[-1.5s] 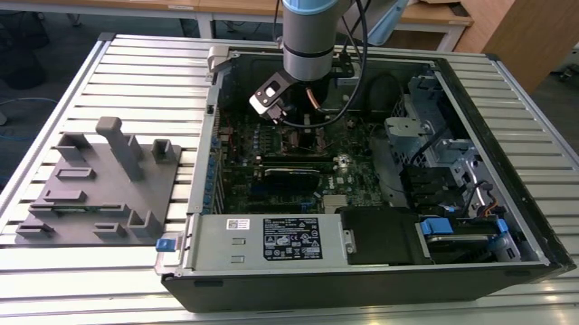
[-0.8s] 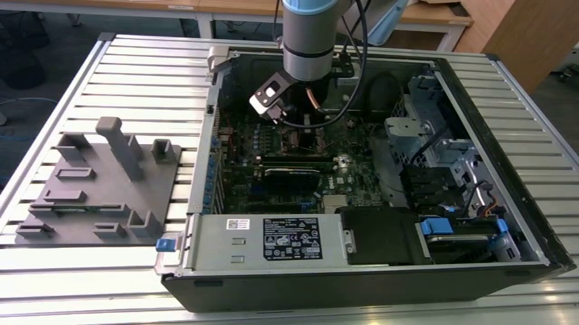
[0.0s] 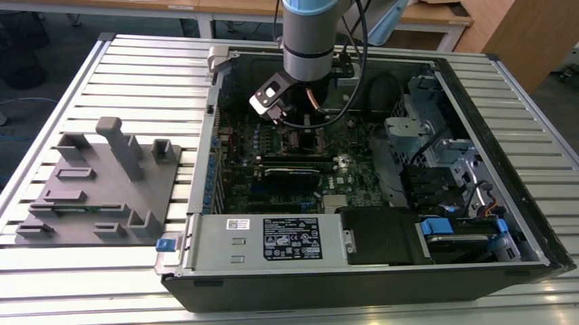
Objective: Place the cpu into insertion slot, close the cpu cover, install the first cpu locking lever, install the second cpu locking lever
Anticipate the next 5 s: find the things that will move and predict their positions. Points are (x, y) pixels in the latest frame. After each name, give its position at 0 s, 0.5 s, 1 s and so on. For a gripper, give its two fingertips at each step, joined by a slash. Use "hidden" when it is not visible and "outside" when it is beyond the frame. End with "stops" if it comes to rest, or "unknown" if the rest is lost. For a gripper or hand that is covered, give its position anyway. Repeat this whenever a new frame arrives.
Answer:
gripper: (304, 155)/(302, 136) (305, 153)/(303, 134) (305, 151)/(303, 132) (305, 151)/(303, 132) (305, 150)/(303, 131) (305, 150)/(303, 131) (305, 150)/(303, 131) (305, 147)/(303, 136) (304, 144)/(304, 139) stops

